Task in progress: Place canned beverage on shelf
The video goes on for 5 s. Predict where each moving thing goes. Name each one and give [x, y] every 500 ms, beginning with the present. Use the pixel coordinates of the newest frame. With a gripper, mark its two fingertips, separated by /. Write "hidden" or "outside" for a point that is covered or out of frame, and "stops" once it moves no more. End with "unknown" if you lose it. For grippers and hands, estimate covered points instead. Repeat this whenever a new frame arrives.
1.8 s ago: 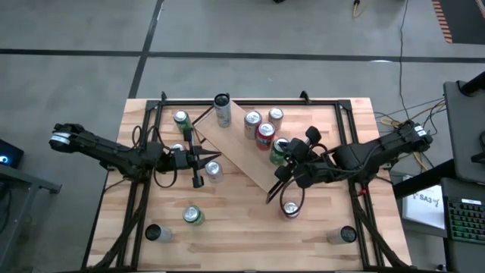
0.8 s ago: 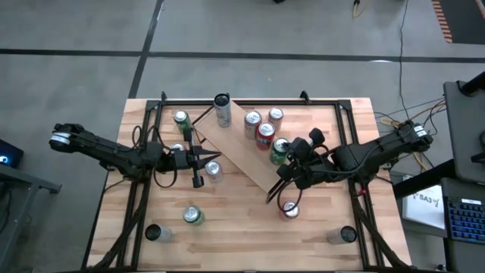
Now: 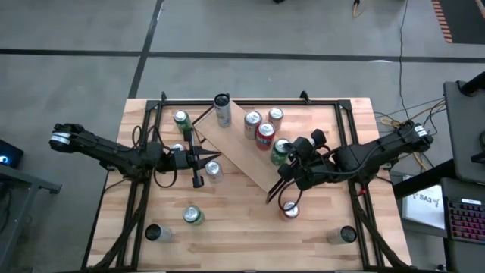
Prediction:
robot's right gripper: [285, 145]/[285, 145] [277, 144]/[277, 144] [271, 145]/[271, 145] [274, 145]/[274, 145] [277, 144]/[277, 144] [277, 146]/[277, 146] [278, 153]/[278, 153] [276, 155]/[277, 154] [270, 153]/[270, 153] [271, 145]/[271, 144] [265, 132]/[265, 132]

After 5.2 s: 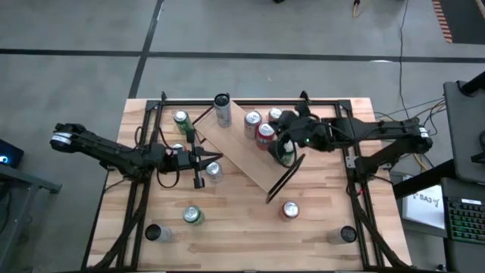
robot's right gripper: [269, 123]/[269, 123] [271, 122]/[271, 122] [268, 126]/[269, 126] [271, 127]/[271, 127] [272, 127]/[272, 127] [275, 128]/[275, 128] [274, 127]/[274, 127] [271, 135]/[271, 135] [282, 148]/[283, 147] [285, 145]/[285, 144] [283, 142]/[283, 142]

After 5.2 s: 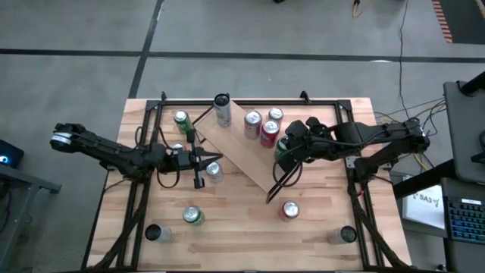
robot's right gripper: [281, 141]/[282, 140] [278, 140]/[278, 140] [271, 135]/[271, 135] [265, 128]/[266, 128] [266, 122]/[266, 122] [271, 125]/[271, 124] [267, 130]/[267, 130] [267, 129]/[268, 129] [264, 142]/[265, 142] [273, 163]/[274, 163] [274, 166]/[274, 166]

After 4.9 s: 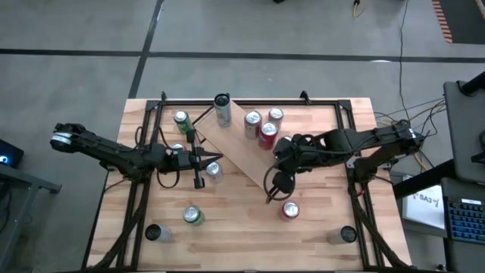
robot's right gripper: [274, 166]/[274, 166] [274, 166]/[274, 166] [275, 166]/[275, 166] [280, 166]/[281, 166] [279, 162]/[279, 162] [279, 156]/[279, 156] [268, 151]/[268, 151] [271, 126]/[271, 126] [272, 126]/[272, 125] [275, 129]/[275, 129] [269, 128]/[269, 128]

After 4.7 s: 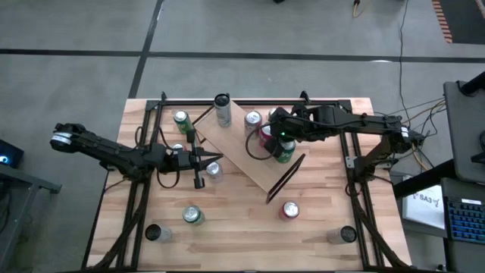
robot's right gripper: [275, 130]/[275, 129] [263, 127]/[263, 127] [261, 129]/[261, 129] [260, 134]/[260, 134] [261, 125]/[261, 125] [266, 126]/[266, 126] [271, 127]/[271, 127] [270, 126]/[270, 126] [262, 129]/[263, 129] [256, 163]/[256, 163] [257, 183]/[257, 183]

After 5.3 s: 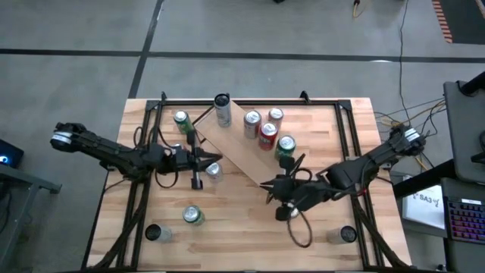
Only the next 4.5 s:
robot's left gripper: [222, 156]/[222, 156] [226, 188]/[226, 188] [230, 194]/[230, 194] [207, 202]/[207, 202] [195, 217]/[195, 217] [194, 210]/[196, 224] [192, 202]/[193, 225] [189, 200]/[191, 221] [191, 201]/[193, 220] [195, 205]/[194, 222]
robot's right gripper: [261, 185]/[261, 185] [281, 182]/[281, 181] [286, 185]/[286, 184] [288, 191]/[288, 190] [289, 193]/[289, 193] stops

